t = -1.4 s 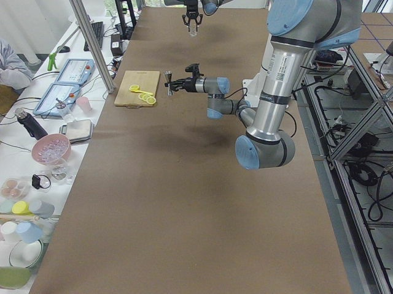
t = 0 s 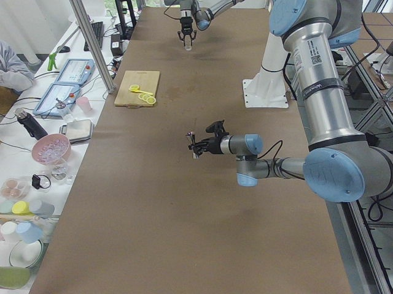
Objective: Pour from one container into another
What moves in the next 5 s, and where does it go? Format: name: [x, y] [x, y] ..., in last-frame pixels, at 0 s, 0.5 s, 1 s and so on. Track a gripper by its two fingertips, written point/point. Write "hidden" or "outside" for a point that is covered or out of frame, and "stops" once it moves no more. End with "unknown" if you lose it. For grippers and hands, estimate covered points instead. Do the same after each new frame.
steel jigger: [193, 145] [192, 149] [193, 155] [195, 161] [195, 166] [195, 168] stops
robot's left gripper: [189, 147]/[192, 146] [188, 156]/[189, 153] [191, 158]/[192, 154] [193, 165]/[193, 162] [192, 172]/[192, 168] [192, 172]/[192, 169] [192, 172]/[192, 168] [195, 177]/[194, 163] [195, 173]/[195, 157] [195, 170]/[195, 155] [195, 159]/[195, 143]
robot's right gripper: [193, 49]/[187, 49] [194, 52]/[188, 53] [196, 52]/[190, 52] [197, 51]/[191, 52] [197, 51]/[191, 52] [199, 50]/[190, 51] [200, 49]/[189, 50] [197, 47]/[185, 48] [182, 42]/[172, 39] [174, 36]/[168, 31] [175, 29]/[172, 23]

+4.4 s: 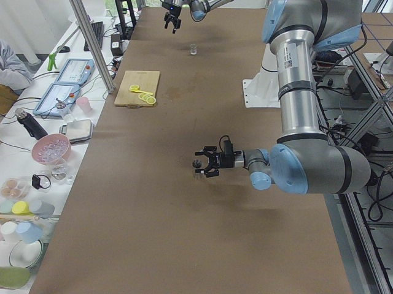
robot's left gripper: [195, 170]/[195, 154] [195, 162]/[195, 146] [197, 142]/[197, 128] [197, 123]/[199, 113] [187, 126]/[187, 114] [179, 159]/[174, 144] [179, 198]/[182, 179] [186, 220]/[194, 199] [200, 221]/[201, 197] [201, 220]/[197, 197] [196, 226]/[193, 202]
robot's right gripper: [175, 37]/[168, 32] [174, 30]/[171, 25] [179, 21]/[178, 16] [185, 13]/[186, 9] [189, 10]/[192, 5] [190, 5]/[194, 1] [191, 1]/outside [189, 3]/outside [188, 6]/[191, 2] stops

